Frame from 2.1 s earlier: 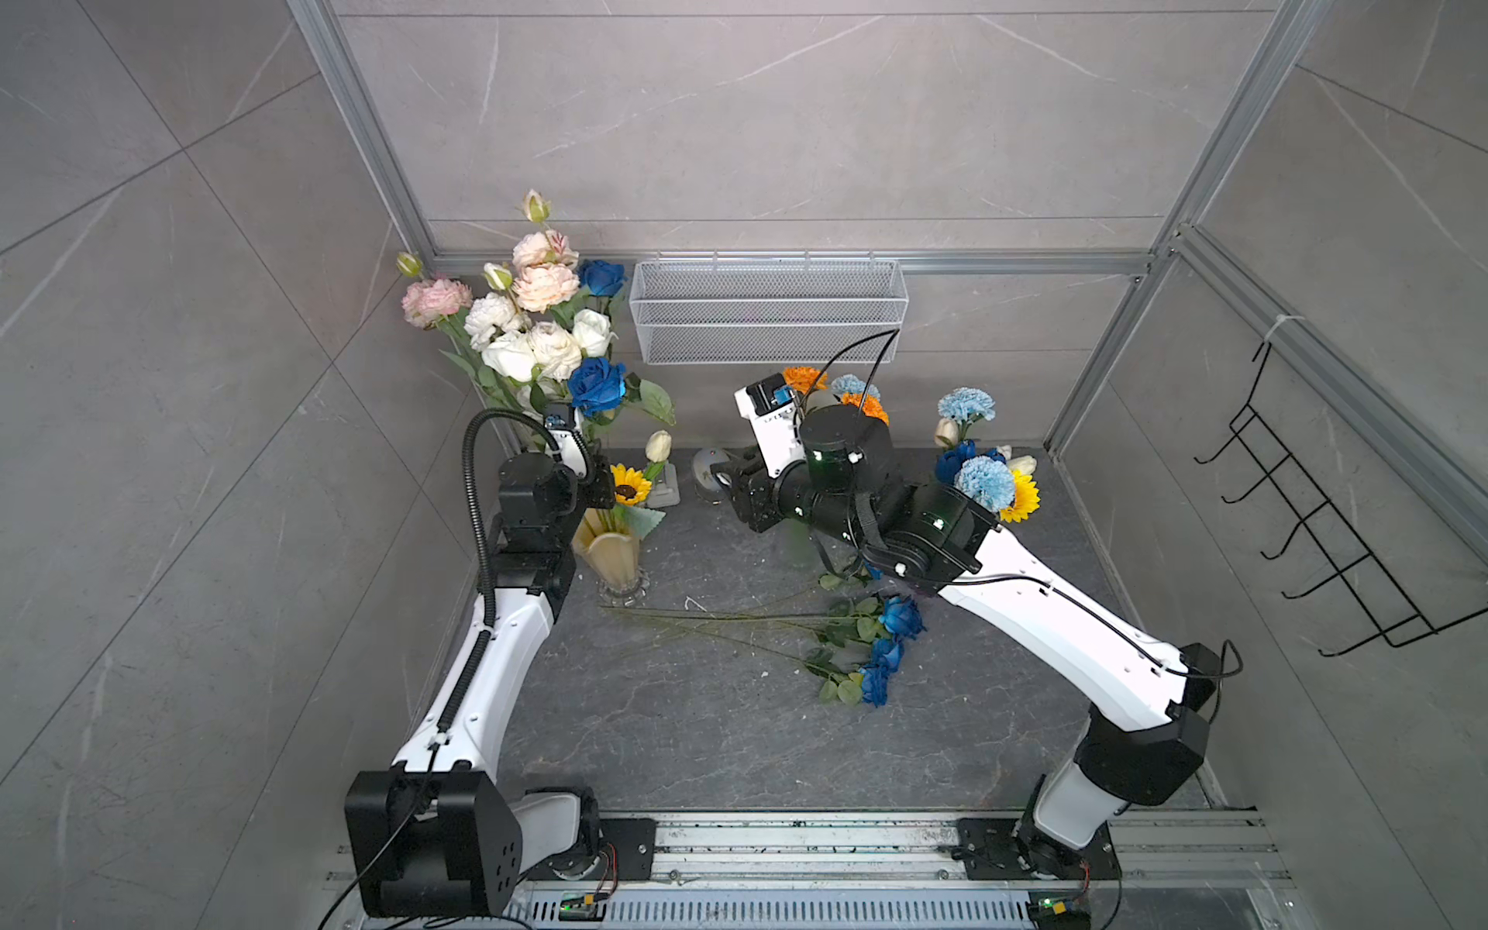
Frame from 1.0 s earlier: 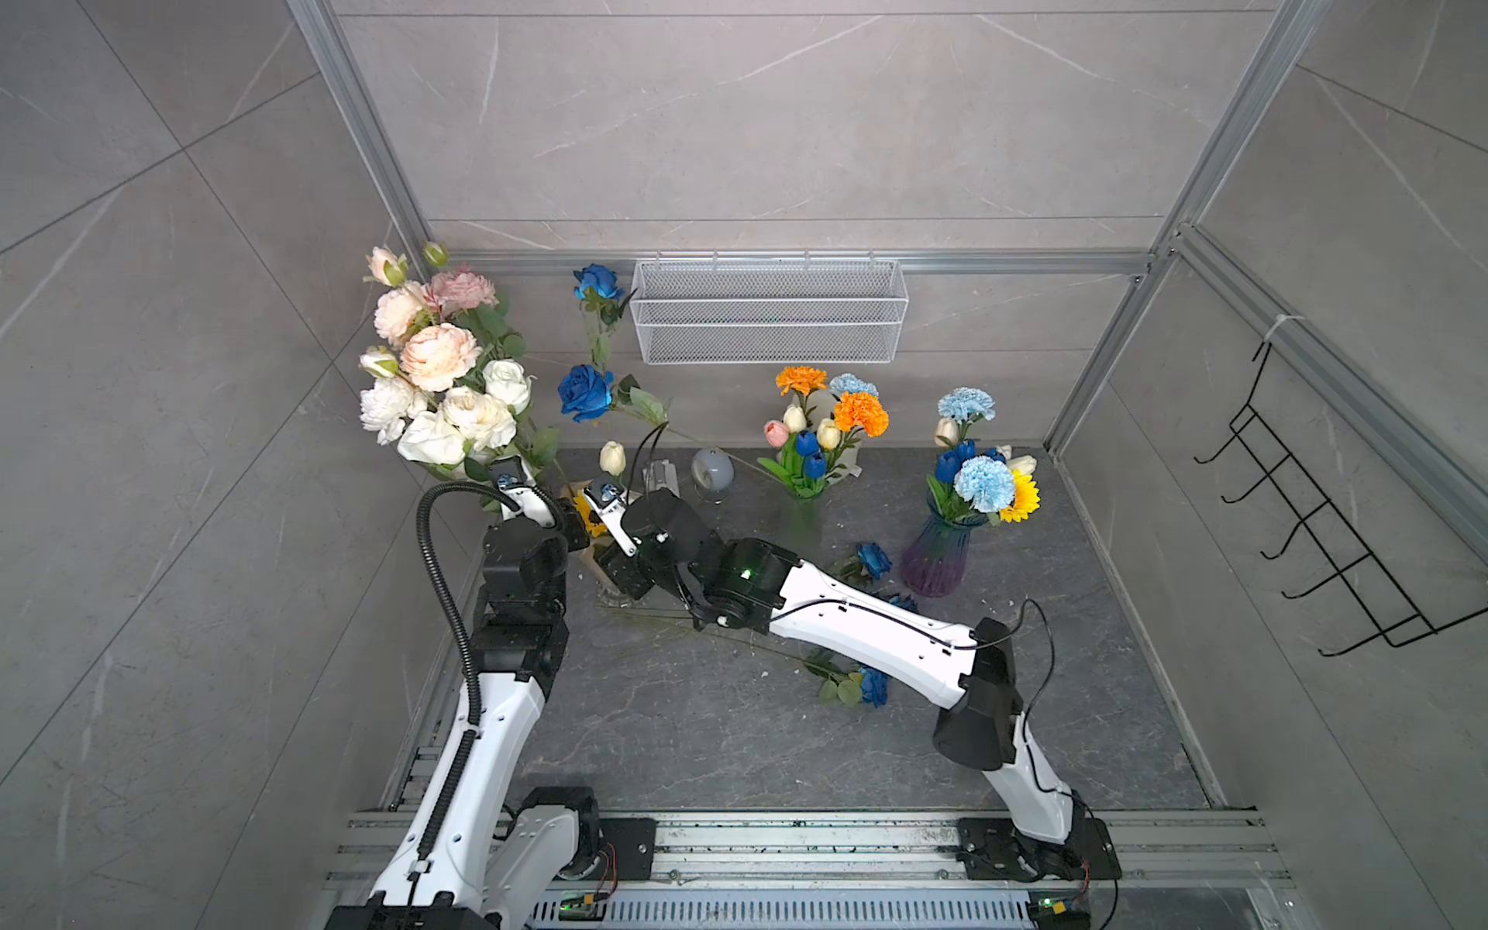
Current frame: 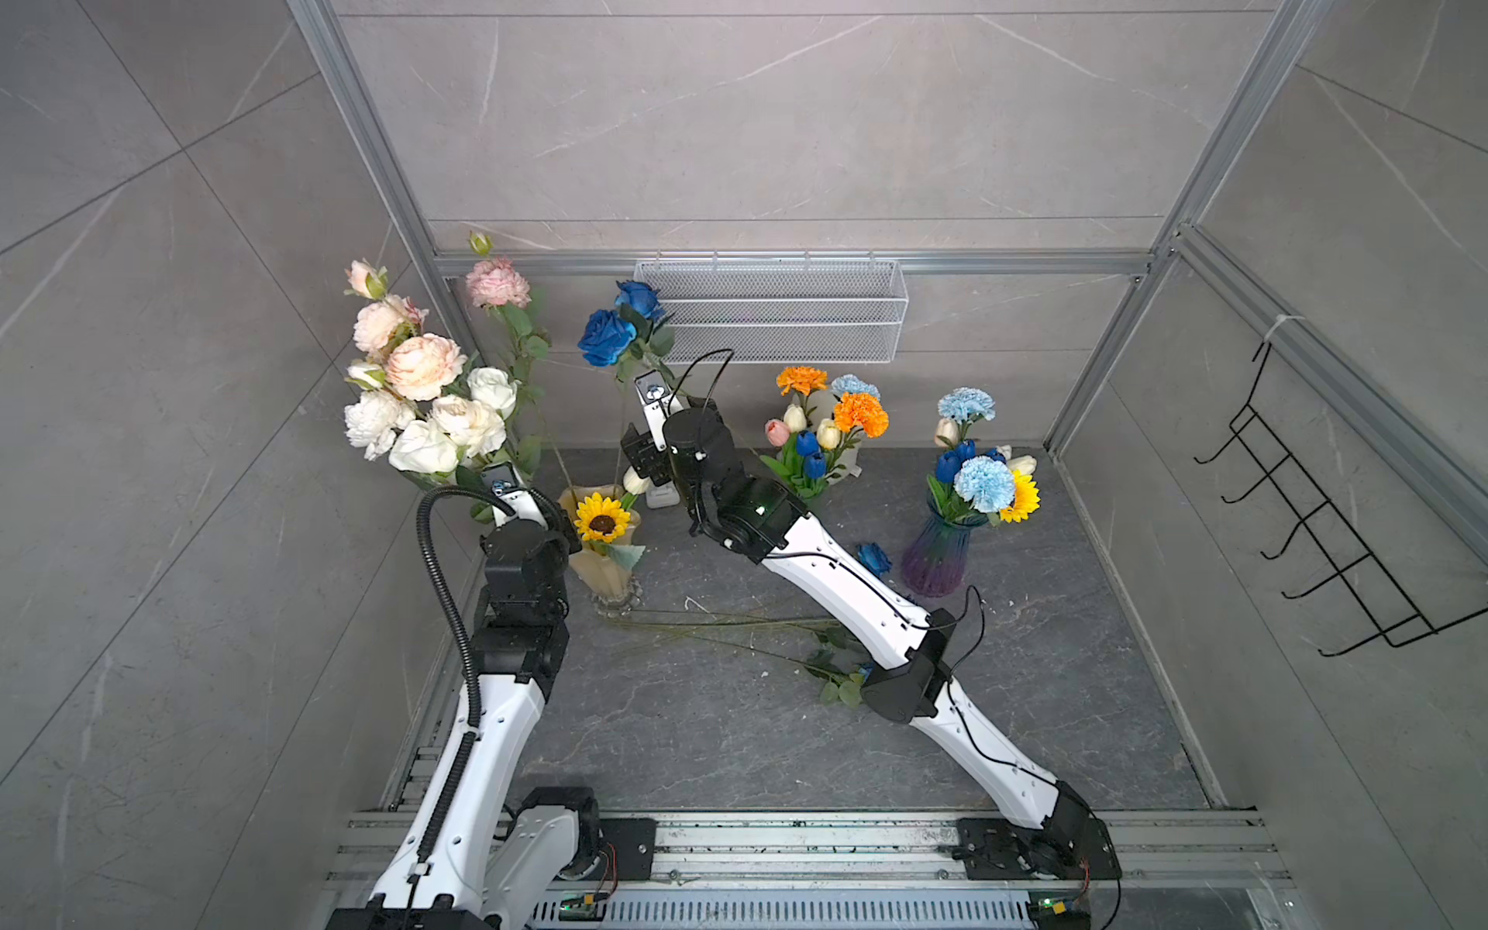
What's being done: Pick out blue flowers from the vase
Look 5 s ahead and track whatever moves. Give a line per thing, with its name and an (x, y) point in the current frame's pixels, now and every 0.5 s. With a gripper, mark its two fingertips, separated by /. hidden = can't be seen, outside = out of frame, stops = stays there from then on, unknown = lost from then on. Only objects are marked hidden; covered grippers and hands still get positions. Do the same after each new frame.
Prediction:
blue rose: (625, 379) (611, 409) (603, 418) (596, 420) (591, 412) (610, 396) (629, 380) (681, 363) (741, 346) (784, 365) (763, 398)
blue rose: (637, 349) (667, 360) (660, 362) stops
white and pink flower bunch: (435, 405) (418, 414) (411, 415) (407, 416) (407, 416) (409, 415) (411, 414) (403, 415) (392, 416) (381, 423) (381, 433)
pink long-stemmed flower: (509, 323) (558, 319) (561, 320) (564, 321) (567, 323) (566, 323) (565, 323) (558, 323) (550, 323) stops
robot's left gripper: (522, 497)/(528, 495) (512, 502)/(517, 500) (503, 505)/(508, 503) (503, 505)/(508, 502) (503, 504)/(509, 502) (504, 504)/(510, 502) (505, 503)/(511, 502) (492, 521)/(527, 511) (492, 492)/(541, 482) stops
robot's right gripper: (633, 424)/(686, 398) (624, 429)/(678, 401) (620, 430)/(678, 409) (618, 440)/(669, 423) (617, 433)/(643, 423) (625, 418)/(650, 408) (647, 408)/(690, 392) (698, 350)/(765, 337) (737, 337)/(812, 322) (825, 348)/(911, 324) (819, 378)/(893, 362)

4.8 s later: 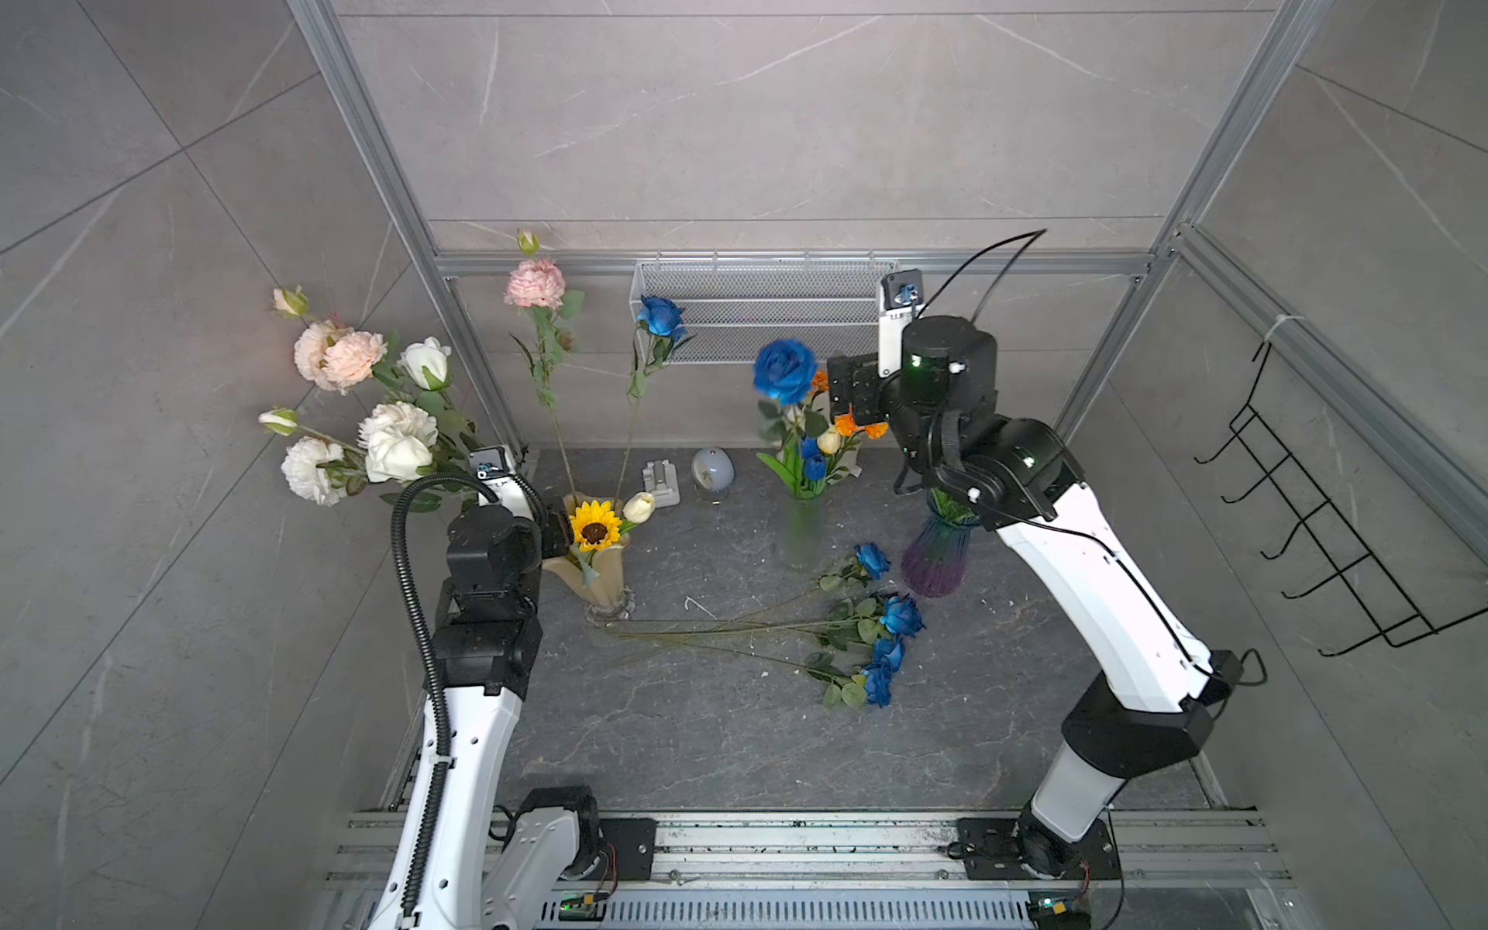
blue rose: (786, 400) (730, 395) (730, 412) (735, 409) (741, 406) (741, 405) (735, 407) stops
blue rose: (651, 360) (649, 358) (646, 356) (646, 356) (646, 356) (639, 356) (621, 356) (602, 356) (551, 302) (584, 205) (701, 188)
white and pink flower bunch: (381, 430) (381, 437) (374, 460) stops
robot's left gripper: (500, 496)/(550, 487) (492, 472)/(548, 465) (491, 472)/(552, 465) (486, 481)/(549, 473) (476, 484)/(546, 477) (497, 503)/(561, 493) (497, 517)/(571, 503) (484, 524)/(563, 509) (487, 535)/(569, 524) (470, 563)/(554, 545) (545, 541)/(615, 559)
robot's right gripper: (837, 355)/(917, 340) (833, 384)/(910, 367) (658, 504)/(720, 459) (585, 480)/(648, 440) (624, 429)/(684, 409) (610, 436)/(652, 421) (615, 428)/(617, 427) (603, 424)/(604, 423) (559, 389)/(561, 387) (572, 334)/(576, 331) (716, 306)/(719, 304)

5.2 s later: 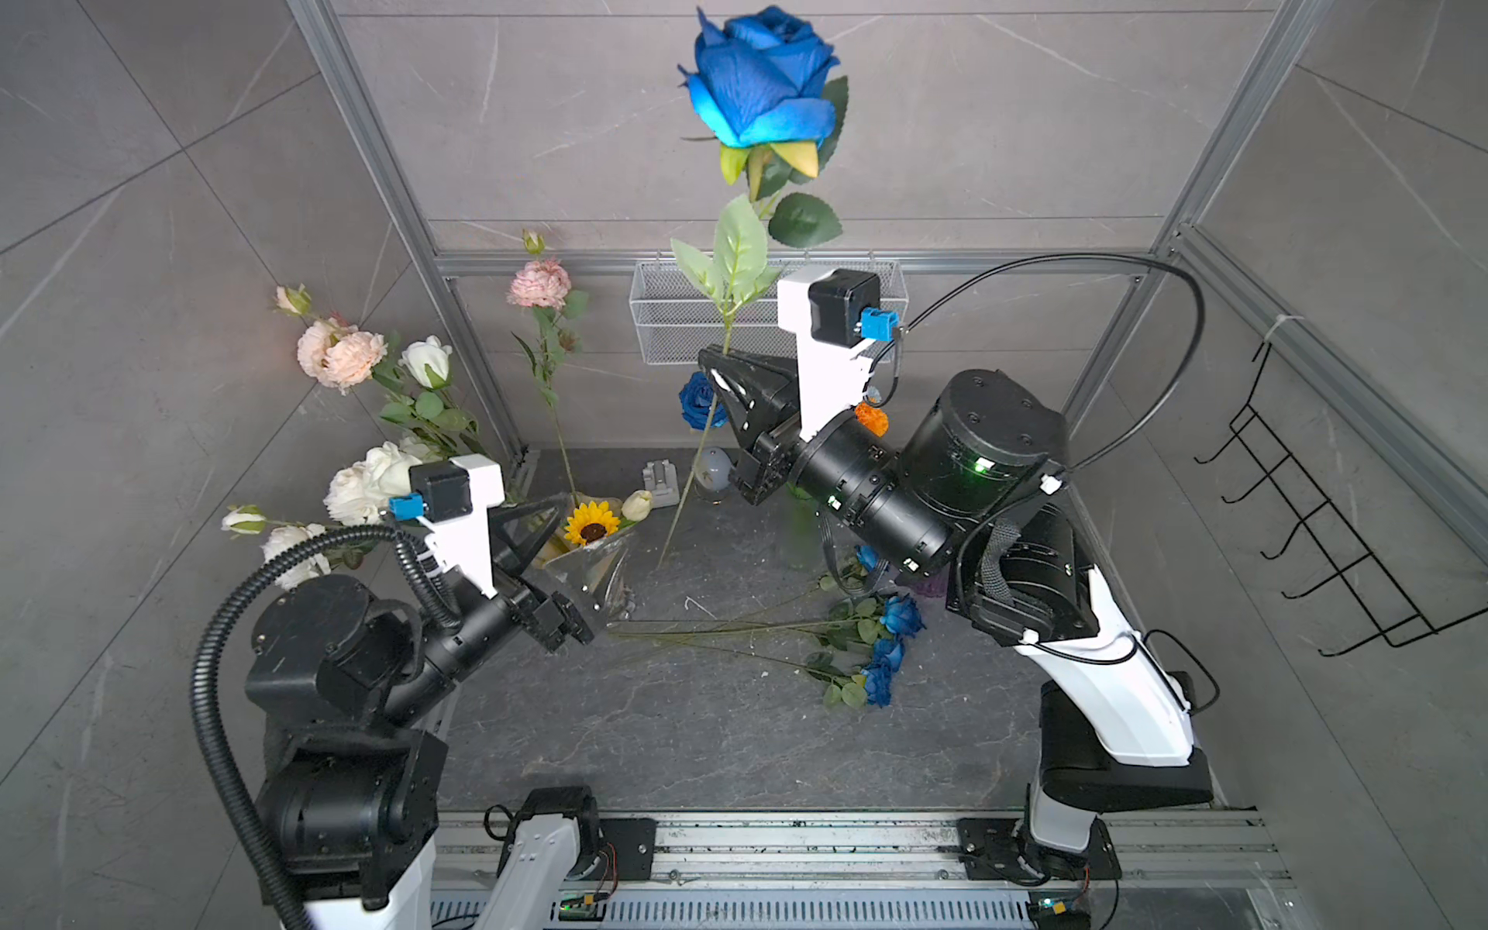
blue rose: (749, 181) (691, 228) (651, 267) (748, 352) (870, 533) (869, 637) (863, 643) (856, 670) stops
robot's left gripper: (574, 494)/(634, 524) (619, 455)/(656, 488) (681, 466)/(681, 467) (687, 468)/(688, 469) (758, 603)/(758, 603) (766, 651)/(766, 651) (769, 621)/(775, 652) (756, 535)/(789, 580) (726, 485)/(777, 506) (708, 453)/(759, 461) (730, 458)/(772, 469)
robot's right gripper: (702, 355)/(706, 353) (647, 397)/(650, 395) (617, 415)/(620, 414) (678, 442)/(757, 408) (1130, 364)/(1223, 376) (862, 408)/(958, 376) (818, 423)/(889, 393) (822, 446)/(890, 419) (856, 462)/(926, 442) (854, 478)/(920, 463) (863, 476)/(927, 466)

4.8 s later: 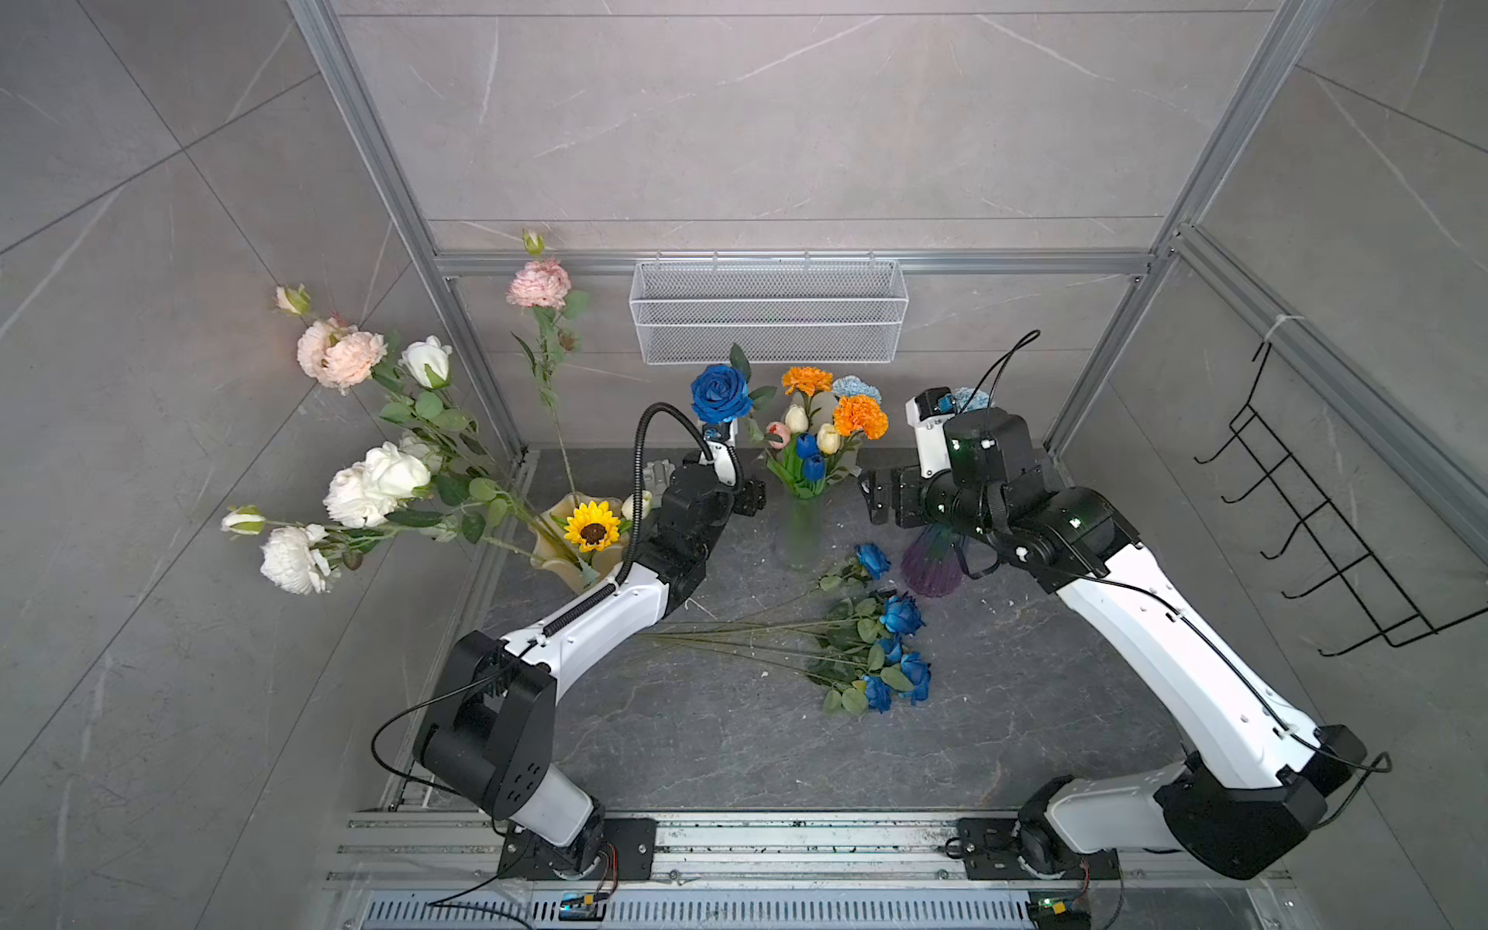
blue rose: (735, 409) (770, 425) (758, 400) (755, 350) (815, 417) (892, 566) (841, 649) stops
robot's left gripper: (723, 447)/(766, 454) (737, 465)/(779, 481) (755, 426)/(775, 432) (782, 398)/(783, 398) (799, 364)/(800, 365) (840, 534)/(841, 535) (781, 667)/(781, 668) (795, 650)/(797, 656) (773, 571)/(794, 606) (768, 485)/(802, 515) (785, 454)/(820, 480)
robot's right gripper: (861, 480)/(926, 469) (861, 473)/(925, 465) (863, 477)/(926, 468) (865, 475)/(929, 467) (902, 413)/(971, 410) (936, 405)/(1006, 406) (890, 414)/(953, 409) (817, 424)/(875, 410) (817, 439)/(875, 421) (831, 443)/(890, 425) (838, 443)/(898, 427)

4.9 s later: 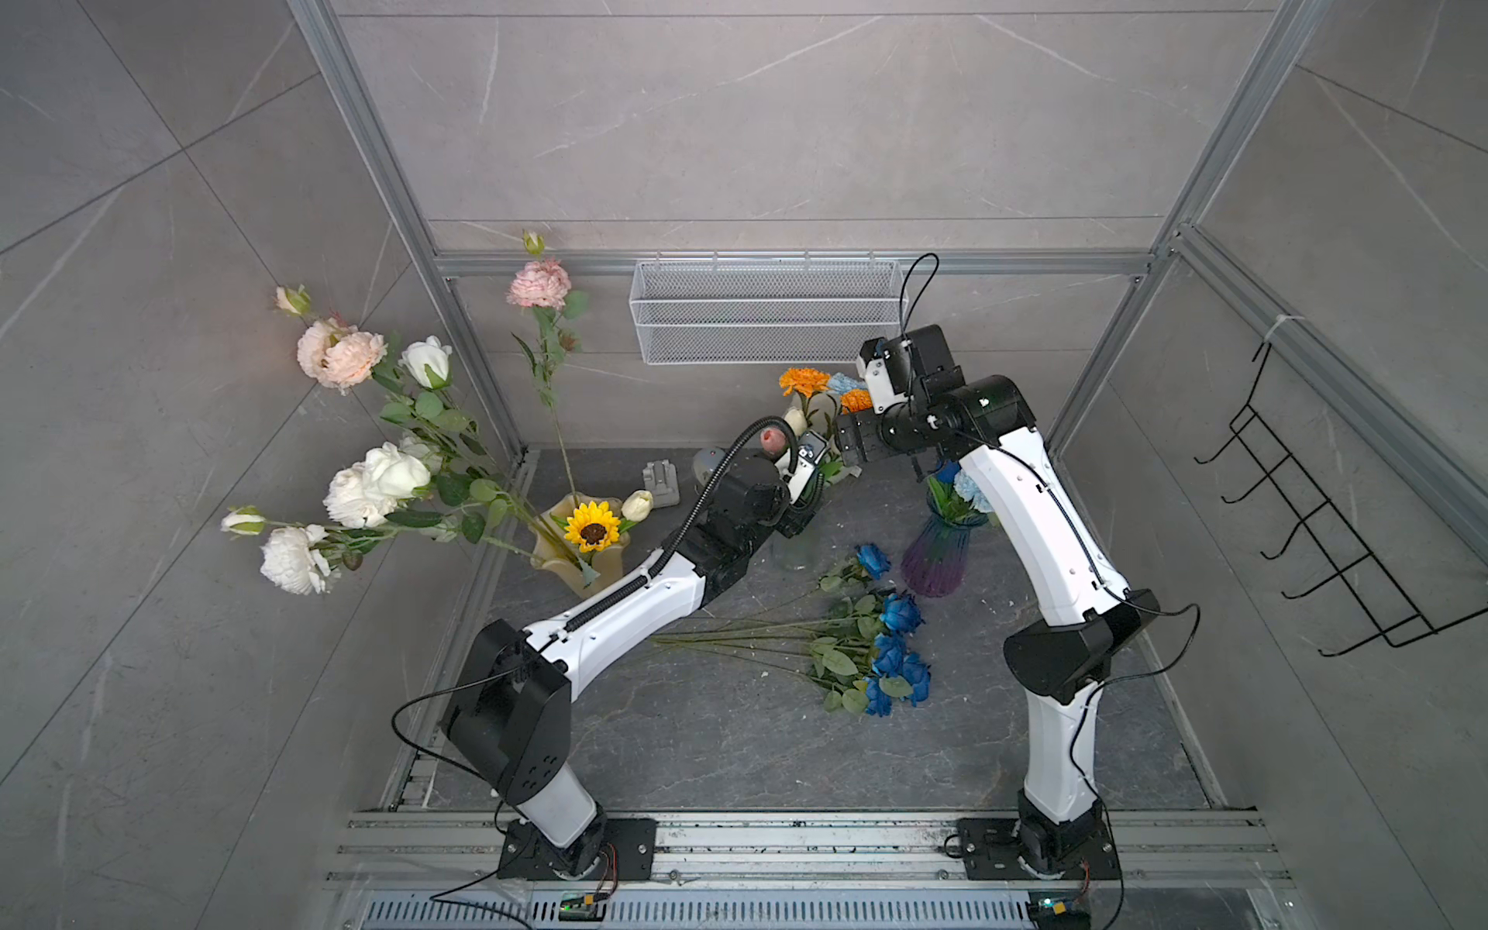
blue tulip: (807, 472) (807, 470) (807, 467) (804, 425) (804, 395) (772, 433) (763, 492) (788, 584) (782, 579) (777, 574) (773, 566)
blue tulip: hidden hidden hidden hidden (802, 405) (773, 439) (764, 497) (786, 588) (781, 583) (776, 579) (773, 570)
white tulip: (797, 451) (794, 453) (793, 451) (795, 409) (800, 372) (777, 411) (775, 479) (807, 591) (802, 582) (797, 573) (794, 562)
robot's left gripper: (782, 456)/(817, 483) (795, 452)/(818, 468) (806, 443)/(809, 445) (812, 402)/(814, 403) (820, 369)/(822, 371) (801, 382)/(804, 384) (772, 486)/(774, 489) (809, 584)/(810, 586) (805, 575)/(806, 577) (799, 567)/(800, 569) (801, 559)/(802, 561)
robot's right gripper: (839, 442)/(898, 425) (839, 453)/(897, 437) (840, 457)/(898, 442) (841, 454)/(899, 440) (840, 451)/(898, 438) (834, 441)/(892, 429) (858, 356)/(922, 350) (849, 393)/(910, 387) (866, 478)/(921, 472) (829, 587)/(869, 571) (795, 573)/(830, 560)

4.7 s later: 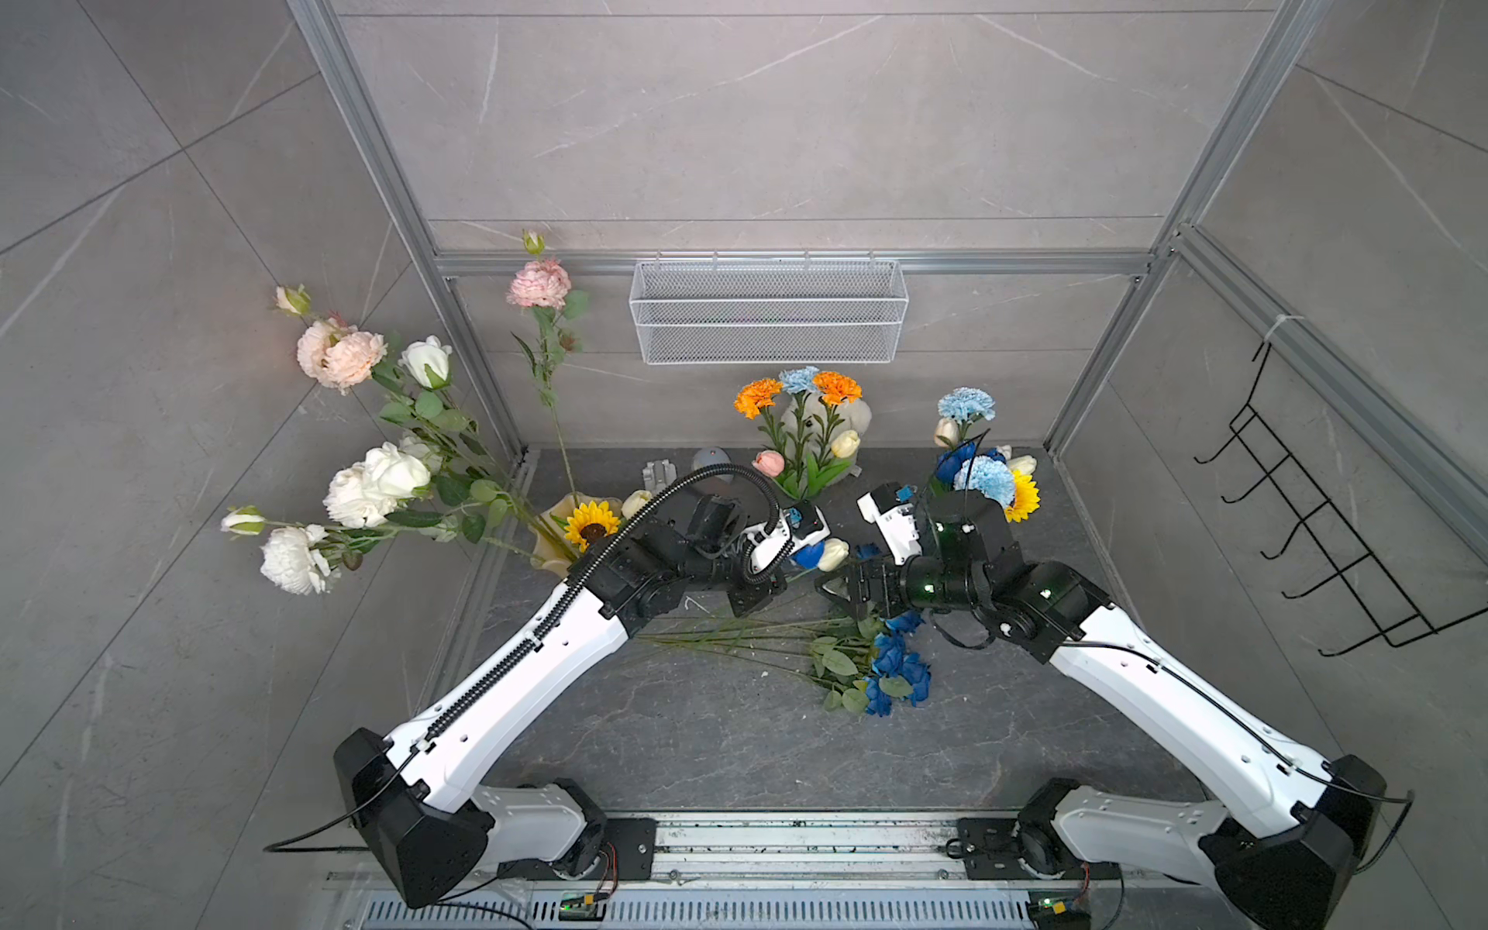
blue tulip: (774, 572) (772, 561) (770, 551) (765, 559) (760, 567) (756, 608) (752, 672) (748, 725) stops
blue tulip: (774, 577) (772, 566) (770, 556) (767, 563) (764, 571) (773, 600) (790, 642) (804, 677) stops
white tulip: (795, 570) (794, 557) (793, 544) (800, 532) (806, 521) (810, 498) (812, 468) (814, 438) (808, 414) (804, 399) (823, 382)
robot's left gripper: (799, 566)/(800, 568) (798, 555)/(799, 557) (798, 544)/(799, 546) (801, 548)/(802, 550) (801, 547)/(801, 549) (772, 567)/(773, 569) (746, 562)/(759, 588) (785, 590)/(788, 595) (768, 600)/(779, 620) (776, 728)/(788, 756) (773, 741)/(788, 763)
robot's right gripper: (816, 585)/(855, 571) (782, 569)/(814, 557) (787, 548)/(813, 539) (781, 536)/(801, 529) (775, 533)/(776, 532) (802, 461)/(804, 460) (809, 439)/(811, 438) (814, 405)/(816, 404) (804, 375)/(807, 374) (800, 363)/(803, 363) (831, 334)/(834, 333)

